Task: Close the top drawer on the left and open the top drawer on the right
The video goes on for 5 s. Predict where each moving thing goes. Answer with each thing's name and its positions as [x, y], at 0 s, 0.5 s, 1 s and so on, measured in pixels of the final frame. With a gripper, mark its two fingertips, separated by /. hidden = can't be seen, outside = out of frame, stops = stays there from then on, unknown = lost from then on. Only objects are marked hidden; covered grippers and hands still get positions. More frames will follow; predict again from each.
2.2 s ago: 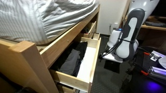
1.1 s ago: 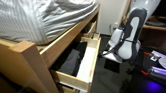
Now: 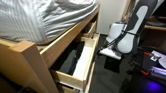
wooden drawer with gray and black clothes: [73, 64] [72, 64] [69, 62] [65, 60] [63, 59] stops
gripper: [107, 62]/[98, 58] [104, 63]/[95, 59] [96, 63]/[89, 59] [79, 54]/[72, 49] [84, 49]/[77, 44] [90, 39]/[84, 34] [98, 34]/[92, 31] [105, 22]/[99, 20] [102, 20]/[96, 19] [104, 15]/[98, 14] [95, 23]/[90, 22]

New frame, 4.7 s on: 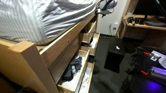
gripper: [102, 17]/[96, 16] [93, 25]/[88, 24] [95, 29]/[89, 28] [95, 29]/[89, 28] [96, 31]/[90, 29] [96, 32]/[90, 31] [94, 33]/[89, 31] [94, 33]/[89, 31] [92, 34]/[88, 31] [93, 36]/[88, 34] [94, 35]/[89, 33]

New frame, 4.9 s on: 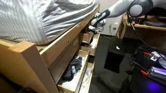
gripper: [93, 36]/[88, 34] [99, 31]/[93, 30] [103, 29]/[97, 30] [99, 31]/[93, 30] [98, 32]/[93, 32] [98, 33]/[92, 32] [103, 29]/[97, 29] [101, 30]/[96, 30] [99, 31]/[93, 30] [98, 32]/[93, 31] [98, 33]/[93, 32]

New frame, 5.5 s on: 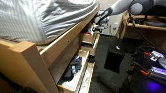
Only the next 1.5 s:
gripper: [99, 34]/[94, 33] [104, 34]/[98, 33] [105, 34]/[99, 33] [107, 28]/[101, 28]

